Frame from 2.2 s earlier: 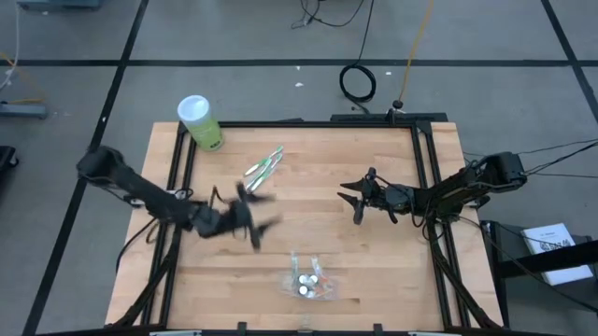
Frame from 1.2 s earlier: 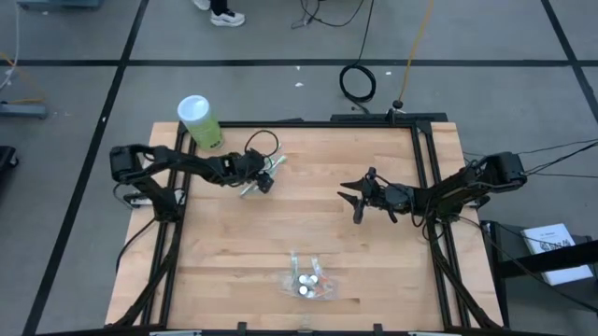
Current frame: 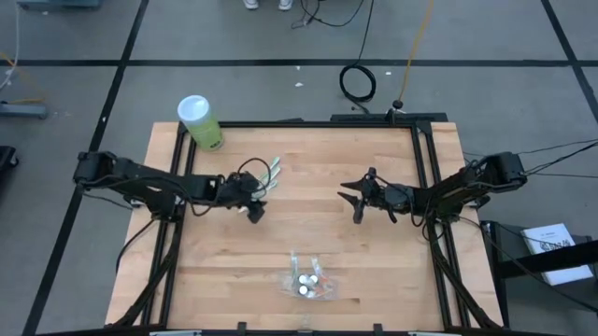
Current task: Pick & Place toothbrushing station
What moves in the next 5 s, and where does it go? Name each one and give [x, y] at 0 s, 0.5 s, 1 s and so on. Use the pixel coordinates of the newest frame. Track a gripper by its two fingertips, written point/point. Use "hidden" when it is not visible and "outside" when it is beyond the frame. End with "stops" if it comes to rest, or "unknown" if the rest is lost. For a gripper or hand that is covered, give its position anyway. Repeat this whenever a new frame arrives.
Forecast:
green and white toothbrush: [259, 196] [256, 194] [258, 192] [259, 195] [261, 200] [261, 212] [259, 242] [265, 257] [269, 275] [285, 274] [290, 277]
robot's left gripper: [258, 190]/[267, 202] [264, 190]/[273, 201] [263, 193]/[272, 203] [265, 196]/[266, 197] [269, 197]/[269, 197] [272, 200]/[272, 200] [278, 235]/[278, 235] [283, 248]/[283, 248] [277, 270]/[277, 270] [295, 269]/[295, 269] [298, 275]/[298, 275]

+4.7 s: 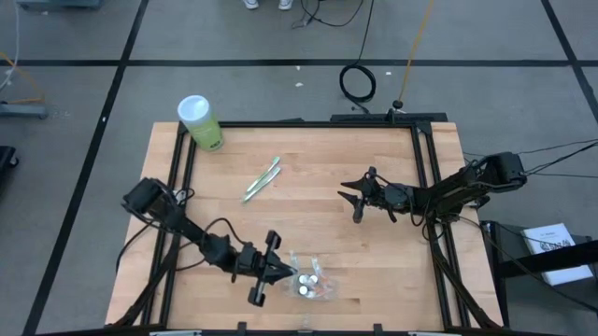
robot's left gripper: [296, 272]/[296, 272] [300, 279]/[300, 279] [300, 266]/[300, 276] [300, 254]/[299, 277] [303, 254]/[303, 274] [306, 252]/[306, 273] [304, 253]/[302, 273] [263, 178]/[274, 191] [265, 156]/[275, 165] [264, 162]/[274, 170] [267, 166]/[276, 175]

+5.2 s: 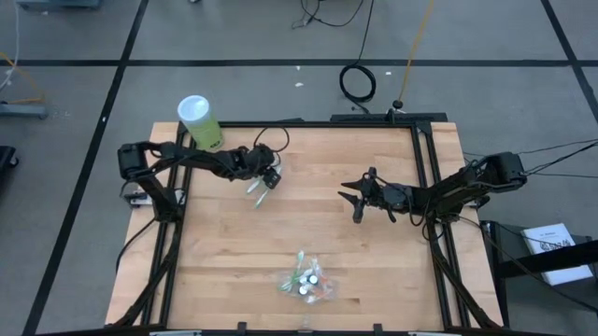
green and white toothbrush: [263, 175] [263, 175] [263, 175] [263, 175] [262, 175] [269, 186] [276, 231] [282, 270] [287, 273] [292, 275] [294, 276]
robot's left gripper: [264, 161]/[274, 169] [261, 159]/[271, 167] [261, 163]/[271, 171] [269, 167]/[272, 170] [269, 167]/[270, 168] [282, 166]/[282, 166] [286, 223]/[286, 223] [288, 269]/[288, 269] [293, 267]/[292, 269] [275, 252]/[276, 254] [283, 241]/[285, 254]

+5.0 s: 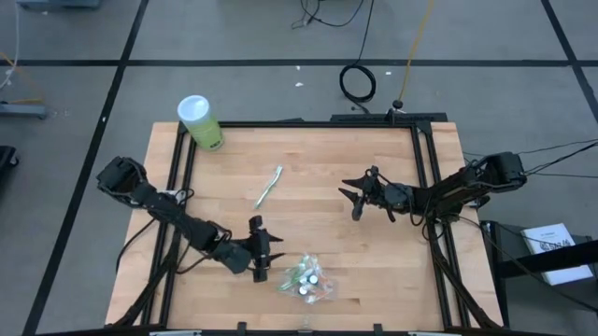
robot's left gripper: [284, 241]/[285, 253] [275, 233]/[277, 250] [283, 244]/[281, 262] [296, 257]/[292, 275] [301, 257]/[296, 275] [304, 261]/[299, 276] [300, 273]/[299, 274] [298, 268]/[297, 271] [294, 269]/[293, 270] [284, 272]/[283, 274] [285, 280]/[284, 281]

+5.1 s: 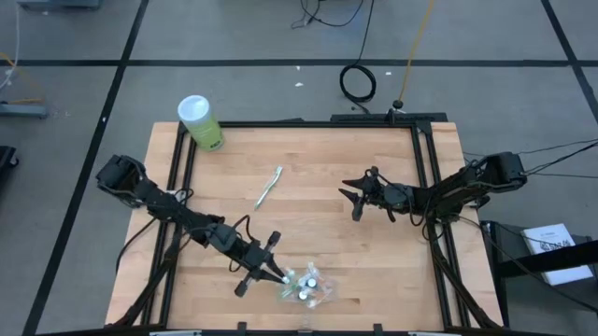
robot's left gripper: [287, 282]/[286, 283] [285, 287]/[285, 287] [286, 284]/[286, 285] [290, 283]/[289, 285] [296, 275]/[294, 281] [299, 269]/[292, 283] [293, 267]/[287, 281] [292, 262]/[287, 276] [283, 234]/[281, 248] [271, 202]/[272, 216] [257, 178]/[262, 187]
robot's right gripper: [338, 188]/[341, 182] [338, 188]/[341, 182] [338, 188]/[341, 182] [338, 188]/[341, 182] [338, 188]/[341, 182] [338, 188]/[342, 182] [339, 188]/[342, 182] [339, 188]/[342, 182] [339, 189]/[342, 182] [337, 194]/[339, 188] [347, 204]/[348, 197]

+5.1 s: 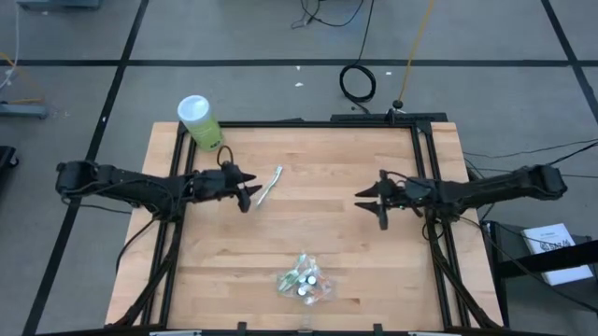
white and mint toothbrush: [268, 188] [268, 188] [268, 188] [268, 188] [268, 187] [269, 189] [273, 200] [277, 211] [256, 260] [271, 279] [292, 280]
robot's left gripper: [257, 177]/[262, 186] [254, 169]/[261, 177] [259, 172]/[265, 179] [268, 176]/[275, 183] [275, 171]/[283, 179] [271, 178]/[275, 181] [276, 179]/[277, 179] [289, 204]/[289, 205] [268, 257]/[268, 258] [280, 281]/[279, 282] [297, 281]/[297, 283]
robot's right gripper: [353, 203]/[353, 196] [372, 204]/[371, 196] [378, 210]/[376, 202] stops

